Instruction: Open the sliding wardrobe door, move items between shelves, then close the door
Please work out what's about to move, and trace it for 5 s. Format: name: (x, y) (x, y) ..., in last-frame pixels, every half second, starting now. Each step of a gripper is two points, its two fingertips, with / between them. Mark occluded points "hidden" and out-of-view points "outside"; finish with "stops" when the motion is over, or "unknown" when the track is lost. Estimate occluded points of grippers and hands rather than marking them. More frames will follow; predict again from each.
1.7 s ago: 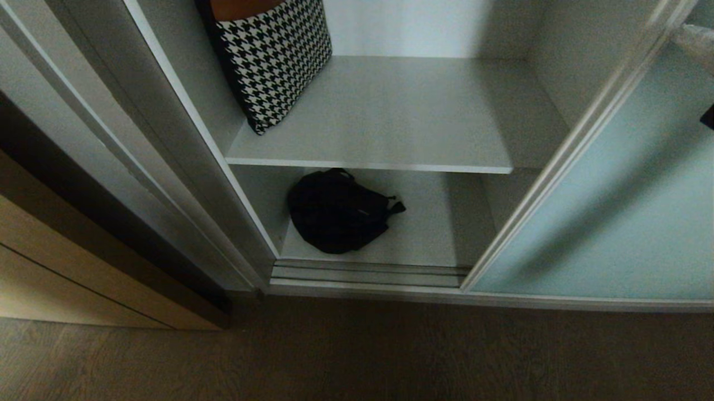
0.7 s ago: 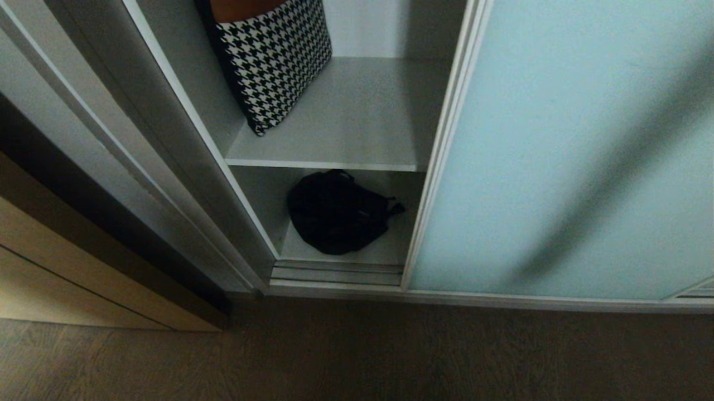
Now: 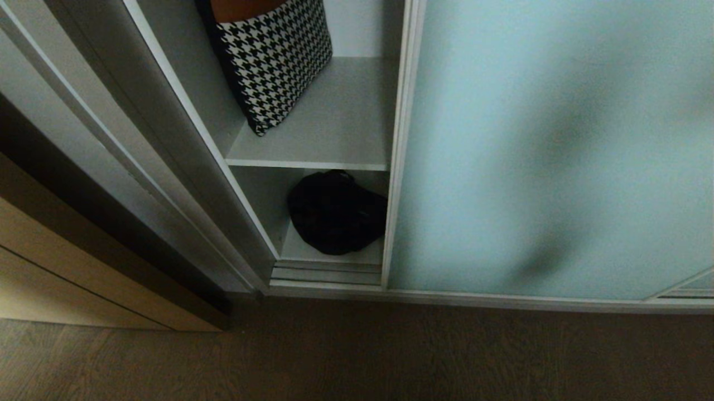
frosted glass sliding door: (557, 148) (548, 148) (541, 148) stops

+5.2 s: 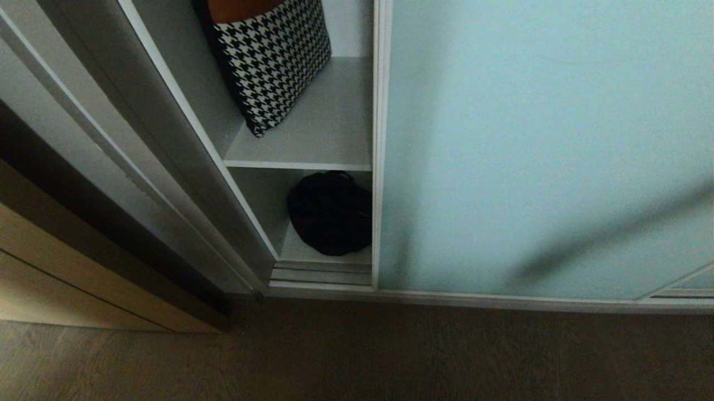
frosted glass sliding door: (541, 148) (539, 148) (522, 145) (504, 141) (478, 136) (455, 131) (439, 128) (426, 125) (422, 124) stops

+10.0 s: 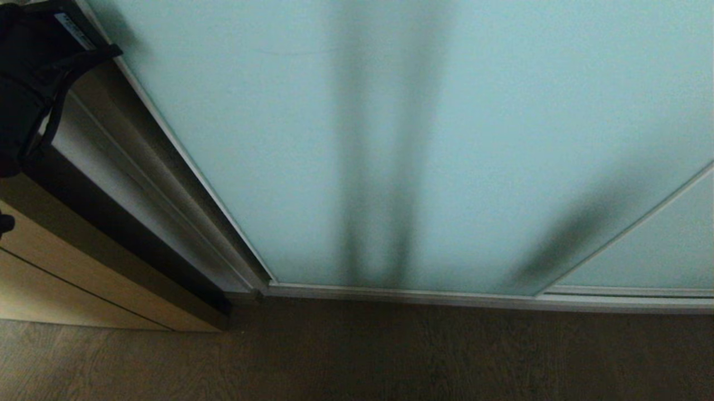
frosted glass sliding door: (426, 125) (446, 129) (468, 134) (495, 139) (530, 146) (570, 156) (598, 176) (627, 196) (644, 219) (654, 238) (658, 246)
robot's left gripper: outside outside (179, 16)/(180, 16) (251, 15)/(252, 15) (338, 32)/(339, 32) (340, 25)/(342, 25) (216, 87)/(217, 87) (52, 199)/(54, 199) outside outside outside

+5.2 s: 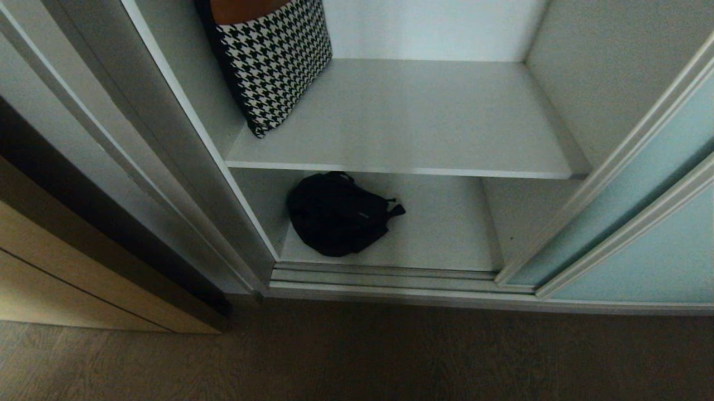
frosted glass sliding door: (659, 250) (663, 254) (666, 247) (665, 244) (665, 241) (670, 233) stops
black bag: (339, 212) (338, 206) (335, 186) (331, 165) (328, 144) (323, 120) stops
robot's left gripper: outside outside outside outside outside outside outside outside (71, 364)/(72, 365) (113, 338)/(114, 339) (155, 352)/(156, 352)

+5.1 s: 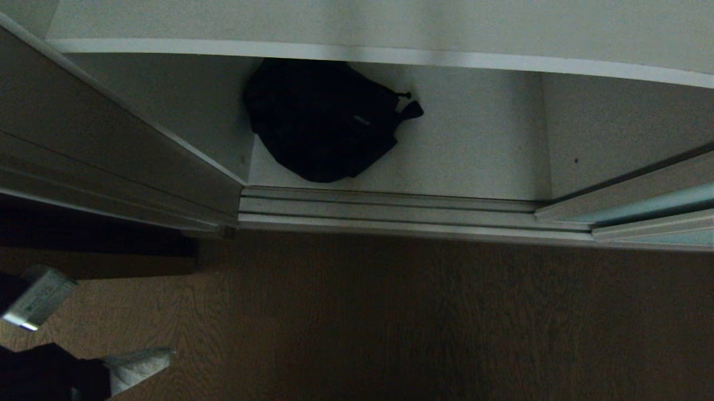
robot's left gripper: (167, 355)/(168, 355) (242, 326)/(243, 326) (286, 275)/(287, 274) (295, 245)/(296, 245) (314, 218)/(315, 218) (320, 189)/(347, 184) (326, 181)/(362, 185) (307, 169)/(344, 175) (309, 166)/(347, 176) (320, 176)/(340, 181) (325, 168)/(335, 169)

